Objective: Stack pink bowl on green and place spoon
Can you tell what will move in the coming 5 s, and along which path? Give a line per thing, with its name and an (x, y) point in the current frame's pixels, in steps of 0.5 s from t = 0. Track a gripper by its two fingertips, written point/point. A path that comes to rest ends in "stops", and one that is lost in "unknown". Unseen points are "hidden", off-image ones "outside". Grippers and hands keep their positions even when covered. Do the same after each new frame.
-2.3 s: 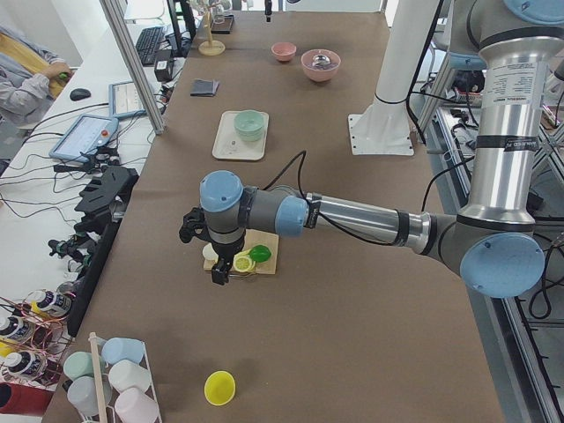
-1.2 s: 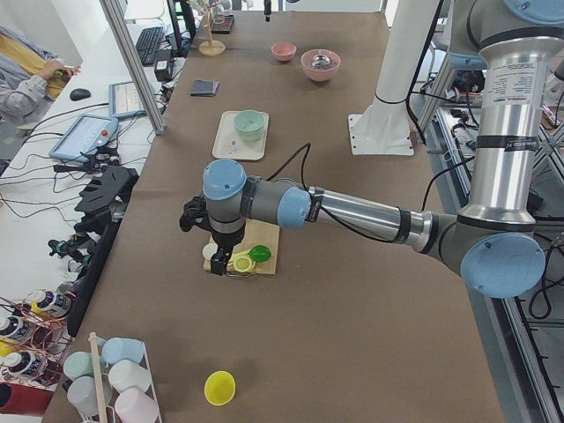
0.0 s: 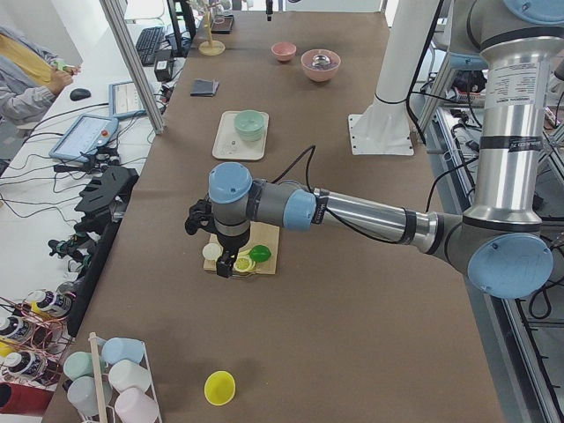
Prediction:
small pink bowl: (284, 51) (284, 51) (284, 51) (284, 51) (284, 51) (279, 52) (272, 53) (261, 65) (252, 82) (248, 98) (245, 108)
robot's left gripper: (229, 273)/(242, 245) (230, 277)/(243, 248) (231, 279)/(243, 251) (231, 279)/(243, 250) (229, 276)/(241, 247) (230, 271)/(239, 242) (229, 249)/(236, 223) (230, 228)/(231, 205) (231, 228)/(224, 207) (235, 228)/(227, 212) (237, 226)/(233, 217)
robot's right gripper: (268, 20)/(267, 13) (269, 22)/(267, 16) (274, 33)/(273, 28) (279, 42)/(277, 36) (282, 45)/(280, 40) (282, 44)/(282, 44) (274, 44)/(274, 44) (256, 53)/(256, 52) (252, 78)/(252, 77) (248, 94)/(248, 94) (246, 101)/(247, 101)

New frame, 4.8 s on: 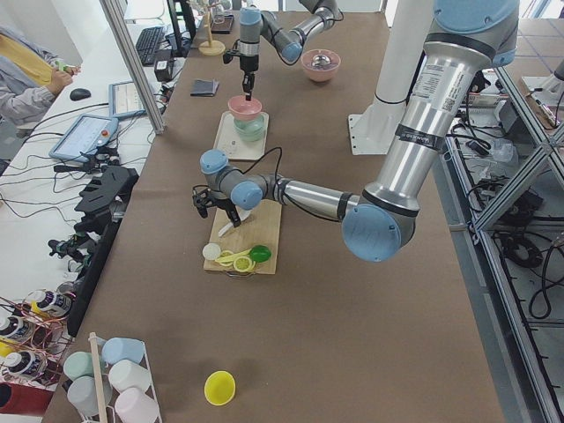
white spoon: (236, 220) (235, 221) (230, 212) (223, 189) (232, 154) (241, 121) hidden hidden hidden hidden (248, 125)
robot's left gripper: (237, 226)/(232, 216) (236, 226)/(234, 221) (234, 224)/(233, 220) (227, 194)/(225, 190) (228, 145)/(226, 142) (244, 123)/(242, 119) (248, 119)/(244, 111) (245, 129)/(238, 111) (241, 188)/(241, 166) (240, 257)/(248, 232) (238, 288)/(248, 260)
robot's right gripper: (247, 100)/(247, 100) (246, 102)/(246, 102) (247, 103)/(248, 103) (248, 100)/(252, 94) (244, 78)/(249, 73) (246, 60)/(249, 55) (247, 55)/(250, 50) (248, 50)/(250, 45) (254, 34)/(253, 27) (263, 21)/(260, 14) (267, 19)/(263, 13)

